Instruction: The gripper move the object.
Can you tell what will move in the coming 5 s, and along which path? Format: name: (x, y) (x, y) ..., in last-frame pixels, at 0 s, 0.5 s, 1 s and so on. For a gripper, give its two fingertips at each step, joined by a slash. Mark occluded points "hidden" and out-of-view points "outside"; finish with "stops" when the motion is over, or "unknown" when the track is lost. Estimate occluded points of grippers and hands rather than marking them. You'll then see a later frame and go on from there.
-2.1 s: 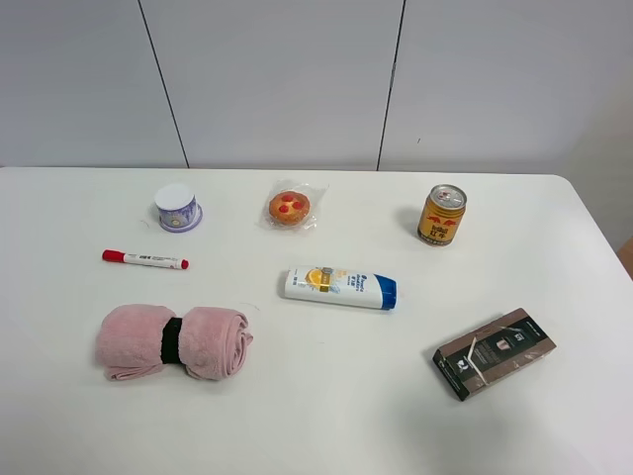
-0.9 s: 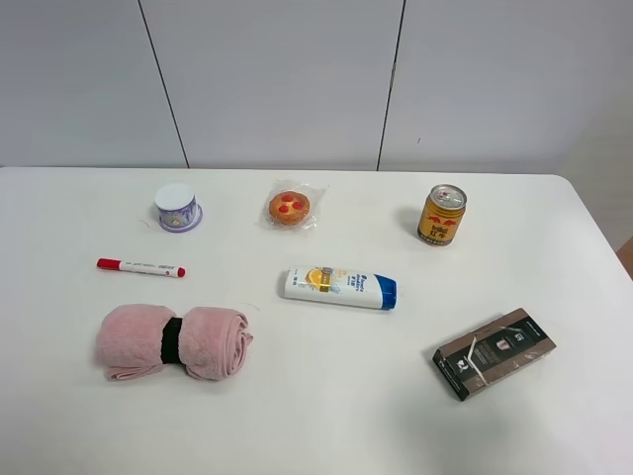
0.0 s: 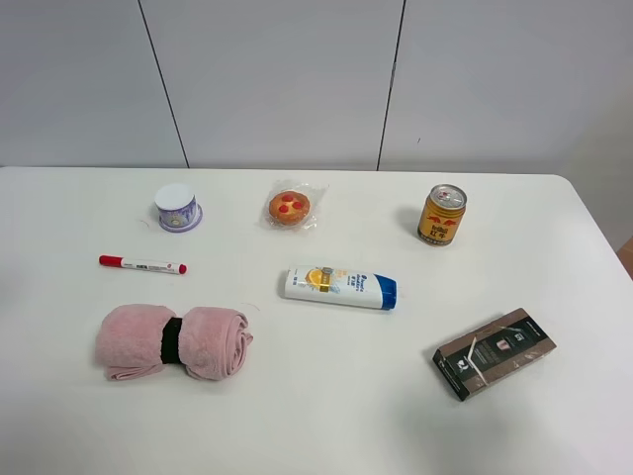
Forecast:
plastic-wrapped pastry with red topping: (292, 207) (292, 207) (292, 207) (292, 207) (292, 207) (292, 207) (292, 207) (293, 204) (295, 201) (320, 234) (346, 268)
black robot gripper: outside (194, 130)/(110, 118) (290, 169)/(222, 158) (312, 195)/(253, 186) (317, 210)/(262, 202) (319, 213)/(265, 206) (321, 217)/(269, 210) (313, 212)/(273, 206) (304, 208)/(277, 203) (324, 247)/(303, 228) (344, 287)/(330, 254)

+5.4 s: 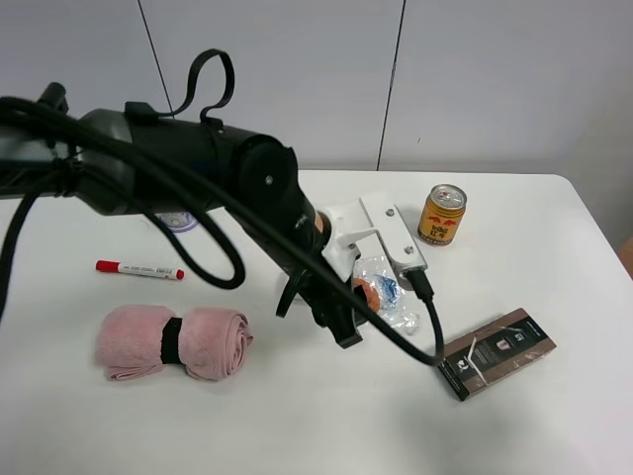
plastic-wrapped pastry with red topping: (366, 295) (330, 327) (333, 343) (332, 349) (330, 360) (328, 371) (327, 377) stops
black robot gripper: (360, 319)/(351, 274) (326, 350)/(320, 304) (326, 367)/(324, 317) (322, 369)/(323, 320) (321, 310)/(298, 268) (319, 250)/(272, 217) (318, 220)/(259, 190) outside outside outside outside

